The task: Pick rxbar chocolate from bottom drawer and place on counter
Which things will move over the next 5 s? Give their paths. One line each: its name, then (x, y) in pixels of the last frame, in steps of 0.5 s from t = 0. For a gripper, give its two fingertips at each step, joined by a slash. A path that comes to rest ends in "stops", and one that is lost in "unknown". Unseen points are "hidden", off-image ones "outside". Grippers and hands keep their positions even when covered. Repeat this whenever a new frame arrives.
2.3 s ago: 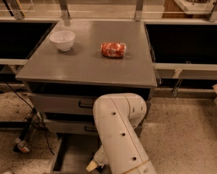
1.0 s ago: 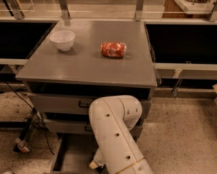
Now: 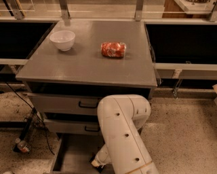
robot gripper: (94, 165)/(103, 157) (94, 166)/(104, 157) (92, 168)/(105, 156) (92, 169)/(105, 157) (93, 169)/(105, 158) (93, 170)/(105, 159) (93, 170)/(105, 160) (94, 170)/(104, 161) (95, 169)/(102, 161) stops

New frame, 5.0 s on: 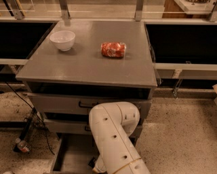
black rxbar chocolate bar: (97, 166) (97, 166) (97, 165) (98, 163) (99, 160) (102, 157) (106, 156) (109, 155) hidden hidden hidden
robot gripper: (95, 170)/(101, 162) (95, 170)/(101, 162) (95, 169)/(102, 161) (95, 167)/(102, 160) (96, 164)/(104, 157) (99, 161)/(107, 154) (103, 160)/(111, 153) (107, 159)/(115, 153) (115, 158)/(123, 152) (117, 157)/(126, 151) (119, 155)/(128, 149)

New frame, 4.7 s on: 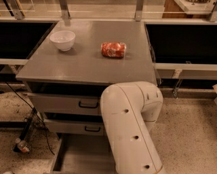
robot gripper: (118, 157)/(127, 151) (120, 153)/(129, 147) (122, 149)/(131, 143) (125, 146)/(134, 141) (128, 143)/(137, 138) (132, 137)/(141, 133) (137, 134)/(147, 129) (143, 132)/(153, 128) (148, 131)/(158, 127) (152, 129)/(162, 125) (157, 124)/(166, 122)

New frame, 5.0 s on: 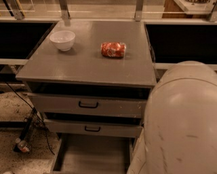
black rxbar chocolate bar: hidden hidden (168, 117) (168, 116) hidden hidden hidden hidden hidden (210, 89) (211, 80)
robot gripper: (157, 124)/(166, 122) (160, 122)/(170, 120) (164, 120)/(174, 119) (165, 118)/(175, 117) (169, 113)/(179, 113) (174, 107)/(184, 107) (177, 104)/(188, 104) (188, 100)/(198, 99) (196, 97)/(207, 94) (202, 91)/(212, 88) (203, 83)/(214, 79)

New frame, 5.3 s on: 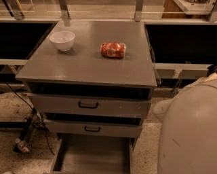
black rxbar chocolate bar: (213, 74) (215, 68) (216, 61) (216, 46) (216, 30) (211, 39) (206, 56) (199, 52) (186, 49) (175, 49) (165, 49)
robot gripper: (204, 77)/(215, 73) (205, 69)/(216, 65) (207, 62)/(216, 59) (208, 47)/(216, 46) (208, 32)/(216, 33) (201, 43)/(216, 41) (196, 59)/(214, 56) (189, 57)/(206, 53) (177, 53)/(193, 49) (167, 53)/(183, 48) (157, 53)/(174, 48)

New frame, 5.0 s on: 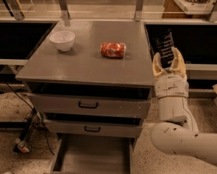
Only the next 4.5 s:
black rxbar chocolate bar: (165, 49) (164, 50) (153, 51) (143, 51) (137, 48) (129, 45) (130, 42) (129, 42) (129, 43) (118, 51)
robot gripper: (157, 53)/(174, 48) (156, 54)/(173, 49) (146, 55)/(162, 50) (136, 56)/(153, 50) (131, 53)/(146, 47) (123, 50)/(137, 44) (124, 48)/(138, 41) (123, 48)/(138, 41) (122, 48)/(137, 41) (113, 56)/(126, 49)

